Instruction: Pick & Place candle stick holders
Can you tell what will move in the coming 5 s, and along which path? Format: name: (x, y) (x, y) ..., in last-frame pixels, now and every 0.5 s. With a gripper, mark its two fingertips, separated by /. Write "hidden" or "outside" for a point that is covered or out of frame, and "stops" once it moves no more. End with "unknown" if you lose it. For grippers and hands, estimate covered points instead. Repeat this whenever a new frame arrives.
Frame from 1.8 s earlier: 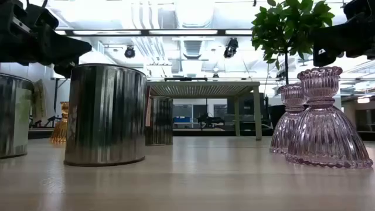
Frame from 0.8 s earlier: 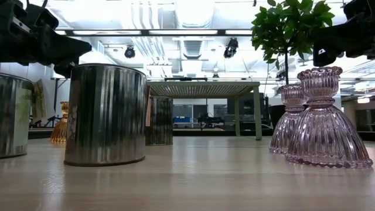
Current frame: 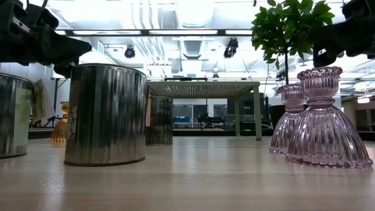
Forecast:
pink glass candlestick holder: (294, 120) (294, 120) (294, 120) (294, 120) (294, 120) (294, 120) (293, 120) (289, 120) (277, 117) (255, 99) (227, 76)
robot's right gripper: (302, 41)/(302, 41) (301, 32)/(301, 32) (266, 22)/(265, 27) (265, 43)/(266, 60) (273, 87)/(272, 97) (276, 105)/(273, 112) (285, 120)/(282, 122) (278, 118)/(276, 121) (261, 110)/(260, 114) (240, 94)/(240, 98) (211, 70)/(214, 75)

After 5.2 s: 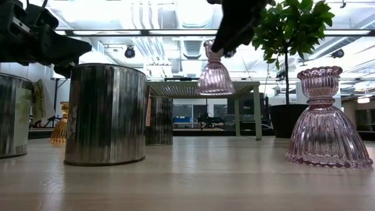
pink glass candlestick holder: (216, 68) (209, 59) (212, 56) (219, 65) (223, 70) (224, 73) (225, 75) (223, 76) (220, 77) stops
robot's right gripper: (203, 63)/(206, 68) (201, 54)/(205, 58) (206, 54)/(212, 58) (214, 64)/(222, 66) (218, 69)/(226, 71) (219, 76)/(226, 78) (219, 79)/(227, 80) (219, 83)/(227, 83) (215, 79)/(225, 80) (208, 66)/(219, 68) (187, 43)/(193, 48)

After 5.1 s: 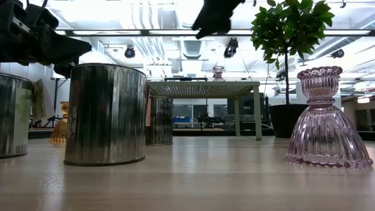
pink glass candlestick holder: (328, 118) (328, 118) (328, 118) (328, 118) (328, 118) (327, 118) (326, 110) (267, 42) (221, 32) (228, 48) (234, 65)
robot's right gripper: (191, 40)/(196, 47) (241, 26)/(238, 43) (280, 39)/(270, 69) (296, 65)/(279, 91) (305, 103)/(286, 115) (298, 106)/(285, 114) (297, 97)/(286, 103) (251, 31)/(246, 42) (217, 29)/(220, 35) (224, 47)/(227, 51) (228, 65)/(232, 68)

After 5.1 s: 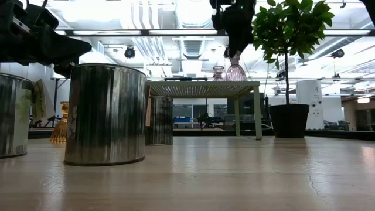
robot's right gripper: (228, 68)/(232, 70) (229, 70)/(232, 72) (229, 71)/(233, 73) (229, 70)/(234, 72) (219, 51)/(224, 54) (202, 33)/(206, 39) (182, 31)/(180, 36) (168, 90)/(163, 89) (159, 110)/(153, 106) (158, 114)/(154, 111) (156, 114)/(155, 114)

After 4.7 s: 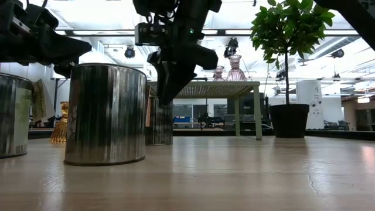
metal tin with orange tag: (157, 121) (159, 121) (160, 115) (162, 94) (159, 63) (162, 52) (167, 48) (176, 56) (186, 64) stops
robot's right gripper: (157, 116)/(154, 113) (156, 114)/(156, 114) (157, 105)/(157, 105) (161, 83)/(161, 83) (161, 54)/(161, 54) (165, 53)/(165, 53) (170, 41)/(170, 41) (179, 53)/(179, 53) (187, 60)/(187, 60) (195, 64)/(195, 64) (184, 57)/(184, 57)

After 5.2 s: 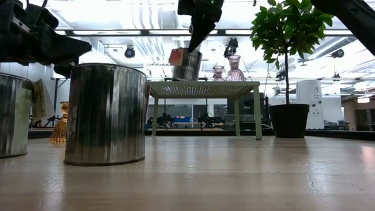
robot's right gripper: (188, 59)/(188, 59) (187, 60)/(187, 60) (184, 63)/(184, 63) (183, 62)/(183, 62) (182, 61)/(182, 62) (181, 61)/(181, 61) (180, 50)/(180, 51) (189, 16)/(189, 17) (198, 9)/(198, 11) outside outside

